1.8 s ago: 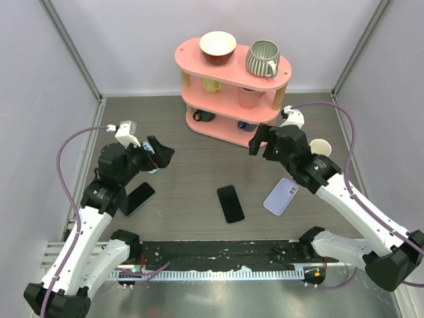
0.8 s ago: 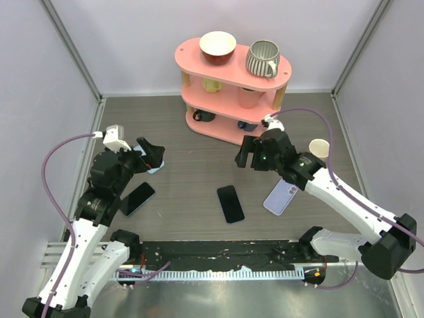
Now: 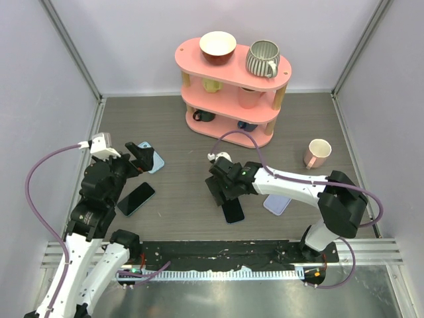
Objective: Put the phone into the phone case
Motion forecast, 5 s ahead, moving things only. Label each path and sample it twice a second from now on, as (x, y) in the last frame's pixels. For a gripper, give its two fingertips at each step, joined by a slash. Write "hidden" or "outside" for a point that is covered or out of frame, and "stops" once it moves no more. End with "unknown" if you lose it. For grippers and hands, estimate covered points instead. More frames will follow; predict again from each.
black phone: (231, 204) (231, 204) (231, 204) (231, 204) (231, 204) (231, 204) (231, 204) (230, 205) (250, 199) (279, 191) (287, 190)
robot's right gripper: (219, 200)/(239, 189) (219, 204)/(238, 193) (223, 206)/(243, 196) (223, 205)/(243, 196) (219, 208)/(239, 199) (219, 207)/(240, 199) (222, 207)/(242, 198) (221, 209)/(239, 201) (225, 193)/(244, 189) (272, 182)/(291, 189) (280, 184)/(298, 192)

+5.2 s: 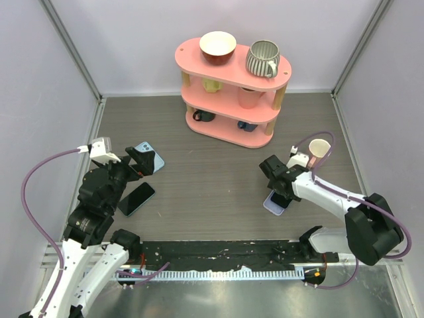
black phone: (286, 190) (279, 189) (249, 194) (238, 200) stops
lavender phone case: (281, 196) (276, 195) (248, 200) (238, 206) (238, 209) stops
robot's left gripper: (131, 155)/(154, 150) (131, 155)/(153, 150) (132, 155)/(154, 150) (132, 155)/(155, 150) (132, 155)/(155, 150) (146, 165)/(165, 161) (183, 199)/(183, 199) (210, 225)/(210, 225) (228, 233)/(228, 233) (236, 233)/(236, 233) (235, 230)/(235, 230)
robot's right gripper: (280, 186)/(297, 194) (270, 186)/(287, 193) (233, 194)/(252, 194) (230, 200)/(248, 199) (230, 203)/(248, 203) (229, 204)/(252, 205) (250, 172)/(257, 171) (247, 168)/(248, 167) (243, 173)/(243, 172) (242, 174)/(243, 174) (244, 178)/(244, 178)

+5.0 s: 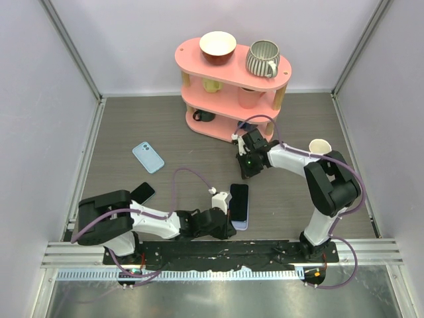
black phone: (238, 203) (238, 205) (237, 208) (236, 209) (235, 209) (233, 209) (225, 206) (222, 204) (221, 203) (227, 204) (227, 204)
lavender phone case: (238, 210) (237, 210) (237, 210) (236, 210) (235, 210) (233, 210) (225, 206) (222, 204) (221, 204) (227, 205) (227, 205)
robot's left gripper: (235, 230)/(235, 230) (234, 228)/(234, 228) (232, 228)/(232, 228) (228, 226)/(230, 226) (212, 201)/(224, 201) (209, 204)/(221, 203) (207, 207)/(218, 206) (203, 201)/(215, 200) (210, 201)/(219, 200) (217, 203)/(219, 202) (217, 203)/(218, 202)
robot's right gripper: (244, 178)/(244, 177) (245, 186)/(245, 186) (241, 188)/(242, 188) (240, 186)/(252, 183) (243, 189)/(253, 191) (242, 202)/(246, 203) (234, 199)/(236, 199) (230, 196)/(237, 197) (230, 199)/(242, 200) (225, 206)/(238, 206) (226, 204)/(240, 203)

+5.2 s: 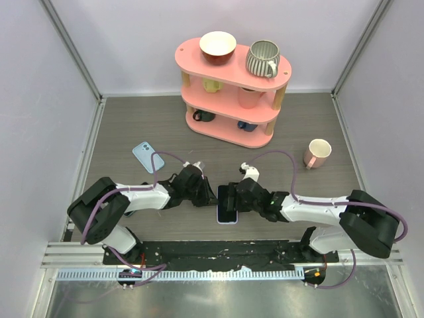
black phone: (227, 204) (227, 204) (226, 204) (226, 203) (223, 204) (219, 205) (221, 205) (224, 205) (220, 204) (219, 212) (218, 219)
lavender phone case: (227, 205) (227, 205) (226, 205) (226, 204) (224, 204) (222, 205) (222, 205) (225, 205) (222, 204) (220, 212) (219, 219)
robot's left gripper: (217, 203)/(218, 202) (216, 203)/(218, 203) (217, 204)/(218, 203) (217, 204)/(218, 203) (215, 204)/(216, 204) (214, 208)/(215, 208) (215, 208)/(216, 207) (215, 206)/(217, 205) (199, 166)/(210, 171) (203, 194)/(207, 200) (210, 204)/(210, 204)
robot's right gripper: (224, 203)/(238, 202) (224, 202)/(236, 202) (224, 202)/(235, 202) (225, 201)/(234, 202) (223, 201)/(232, 202) (221, 205)/(222, 206) (218, 205)/(224, 205) (225, 207)/(226, 207) (223, 208)/(224, 207) (222, 220)/(222, 218) (221, 222)/(221, 220)

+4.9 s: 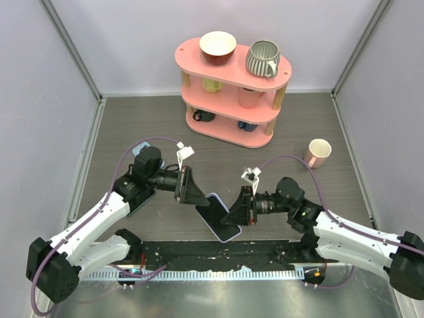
black phone: (218, 218) (219, 221) (215, 216) (218, 206) (218, 206) (218, 203) (218, 190) (218, 189) (218, 188) (223, 183) (233, 183)
lavender phone case: (219, 218) (219, 221) (216, 216) (218, 206) (218, 206) (218, 203) (218, 190) (218, 189) (218, 188) (224, 183) (234, 184)
robot's left gripper: (208, 201)/(209, 203) (212, 204)/(213, 205) (206, 196)/(213, 200) (209, 189)/(210, 189) (209, 189)/(210, 190) (208, 187)/(211, 190) (210, 190)/(211, 191) (212, 190)/(212, 190) (212, 190)/(212, 190) (205, 188)/(211, 186) (162, 176)/(182, 168)
robot's right gripper: (221, 220)/(221, 218) (219, 219)/(219, 215) (215, 209)/(215, 207) (218, 199)/(218, 198) (215, 195)/(216, 194) (215, 192)/(216, 191) (218, 178)/(219, 177) (218, 176)/(222, 173) (223, 170)/(224, 170) (227, 166)/(228, 166) (237, 167)/(240, 167)

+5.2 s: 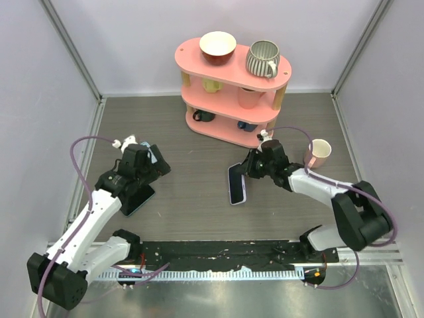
robot's left gripper: (147, 177)/(168, 166) (130, 182)/(145, 165) (131, 173)/(143, 156) (131, 166)/(143, 151) (130, 163)/(142, 149) (128, 164)/(140, 149) (134, 162)/(146, 149) (201, 160)/(205, 159) (215, 162)/(216, 161) (217, 163)/(217, 162) (161, 152)/(175, 141)
robot's right gripper: (237, 170)/(239, 171) (240, 167)/(245, 168) (246, 163)/(254, 165) (245, 164)/(245, 164) (243, 165)/(244, 165) (242, 163)/(242, 163) (247, 168)/(247, 168) (249, 163)/(250, 164) (244, 169)/(244, 169) (243, 167)/(243, 167) (229, 167)/(234, 166)

